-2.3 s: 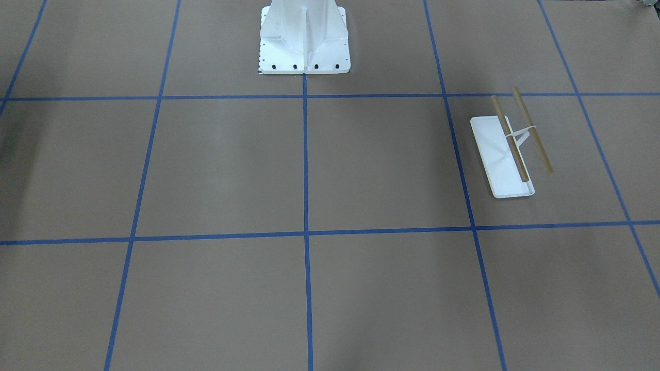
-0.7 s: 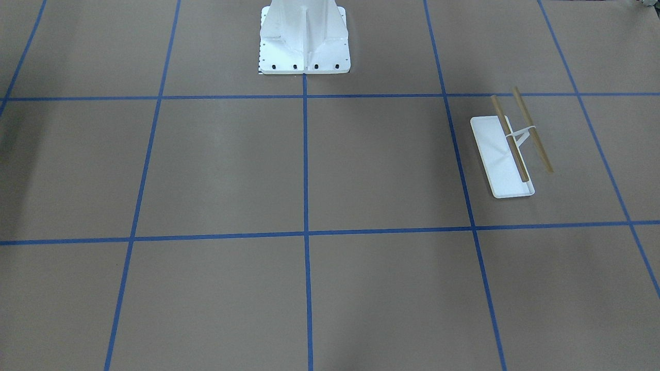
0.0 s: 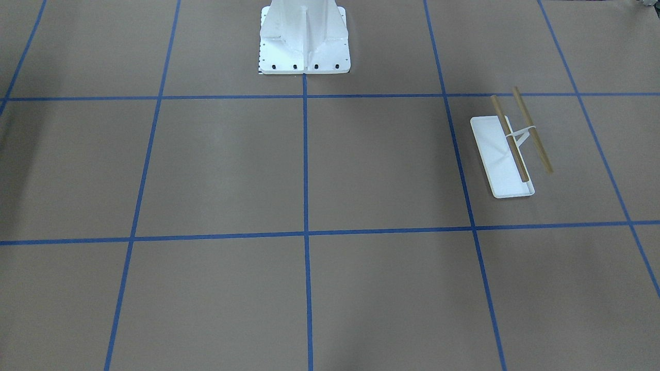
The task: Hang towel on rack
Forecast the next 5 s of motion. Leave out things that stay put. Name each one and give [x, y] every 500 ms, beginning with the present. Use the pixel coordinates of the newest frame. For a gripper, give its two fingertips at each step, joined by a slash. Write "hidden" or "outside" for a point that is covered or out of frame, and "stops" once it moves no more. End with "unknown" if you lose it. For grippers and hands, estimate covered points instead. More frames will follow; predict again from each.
grey and blue towel: hidden hidden hidden hidden hidden hidden hidden hidden hidden [56, 212] [160, 174]
robot's left gripper: outside outside outside outside outside outside outside outside [625, 211]/[582, 214] [497, 227]/[460, 237] [409, 218]/[375, 233]
robot's right gripper: outside outside outside outside outside outside outside outside outside [8, 189]/[7, 190] [154, 132]/[153, 133]

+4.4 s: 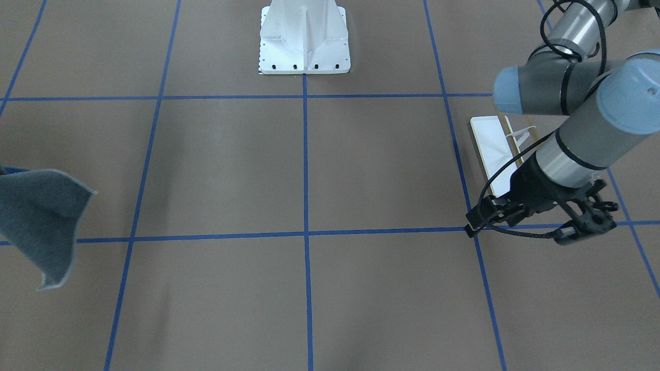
grey and blue towel: [41, 217] [145, 180] [223, 150] [239, 140] [256, 131] [255, 132] [252, 134] [253, 136] [257, 137] [273, 140] [356, 156]
robot's left gripper: [510, 225]/[472, 234] [422, 221]/[387, 236] [339, 191]/[301, 205] [296, 190]/[255, 197] [288, 188]/[248, 194] [286, 185]/[247, 190] [284, 179]/[248, 183] [275, 179]/[256, 182] [268, 179]/[262, 179] [280, 186]/[279, 186] [355, 179]/[354, 179]
robot's right gripper: outside [137, 137]/[136, 137] [214, 119]/[212, 120] [242, 103]/[241, 104] [247, 99]/[246, 99] [247, 99]/[246, 100] [245, 102]/[244, 102] [244, 103]/[243, 104] [244, 104]/[243, 104] [249, 96]/[232, 106] [207, 101]/[159, 120]

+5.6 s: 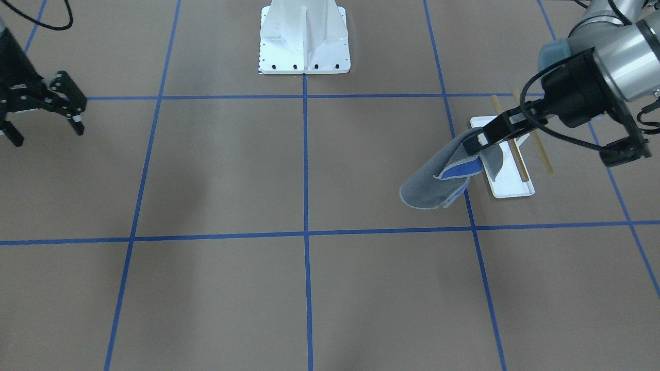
grey and blue towel: [451, 173] [486, 158] [516, 144] [532, 133] [529, 132] [524, 134] [520, 135] [514, 136] stops
robot's left gripper: [469, 151]/[468, 151] [504, 135]/[504, 135] [547, 129]/[547, 129] [565, 122]/[564, 122] [562, 114]/[562, 114] [549, 120]/[548, 120] [555, 128]/[542, 129] [588, 129]/[564, 125] [647, 141]/[613, 137] outside outside
robot's right gripper: [75, 136]/[19, 146] outside outside outside outside outside outside outside outside outside outside

